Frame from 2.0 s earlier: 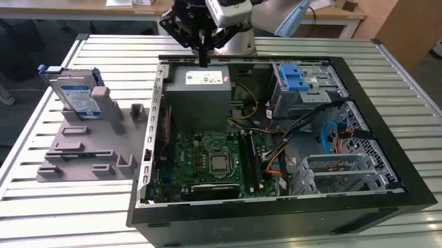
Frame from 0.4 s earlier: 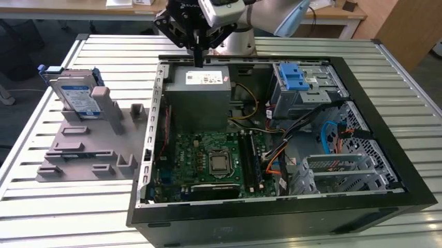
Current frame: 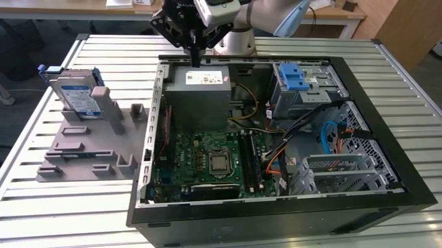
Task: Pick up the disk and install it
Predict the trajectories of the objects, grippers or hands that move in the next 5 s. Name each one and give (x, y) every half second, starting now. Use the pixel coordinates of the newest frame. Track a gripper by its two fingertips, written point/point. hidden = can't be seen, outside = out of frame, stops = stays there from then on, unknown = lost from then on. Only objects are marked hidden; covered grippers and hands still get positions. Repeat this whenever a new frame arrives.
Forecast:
gripper: (196, 65)/(195, 65) (192, 64)/(191, 64) (188, 63)/(188, 63) (185, 62)/(184, 62) (181, 62)/(181, 62) (178, 61)/(177, 61) (174, 60)/(173, 60) (169, 60)/(169, 60) (166, 59)/(165, 59) (162, 59)/(162, 59) (159, 58)/(158, 58)

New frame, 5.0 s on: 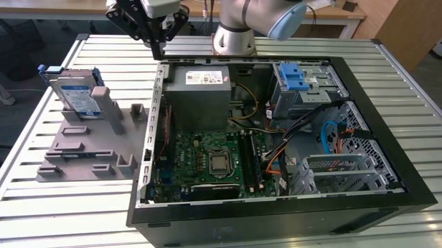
gripper: (159, 58)/(158, 58) (155, 57)/(155, 57) (152, 56)/(152, 56) (149, 56)/(148, 56) (146, 55)/(145, 55) (143, 55)/(142, 55) (140, 54)/(140, 54) (137, 54)/(137, 54) (133, 53)/(133, 53) (129, 53)/(129, 53) (125, 53)/(125, 53)

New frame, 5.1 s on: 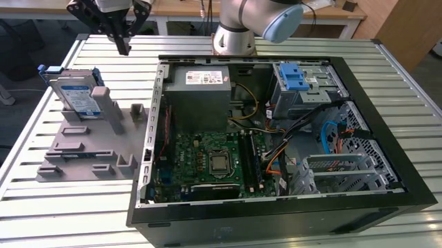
gripper: (125, 53)/(124, 53) (121, 53)/(120, 53) (117, 54)/(116, 54) (113, 54)/(112, 54) (108, 54)/(108, 54) (104, 54)/(104, 54) (100, 55)/(100, 55) (96, 55)/(96, 55) (92, 55)/(92, 55) (88, 56)/(88, 56) (83, 56)/(82, 56)

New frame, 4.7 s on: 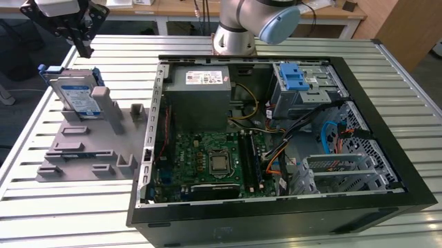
gripper: (86, 56)/(86, 56) (81, 56)/(80, 56) (74, 56)/(74, 56) (68, 56)/(68, 56) (64, 55)/(63, 55) (59, 54)/(59, 54) (54, 54)/(54, 54) (50, 54)/(49, 54) (45, 54)/(45, 54) stops

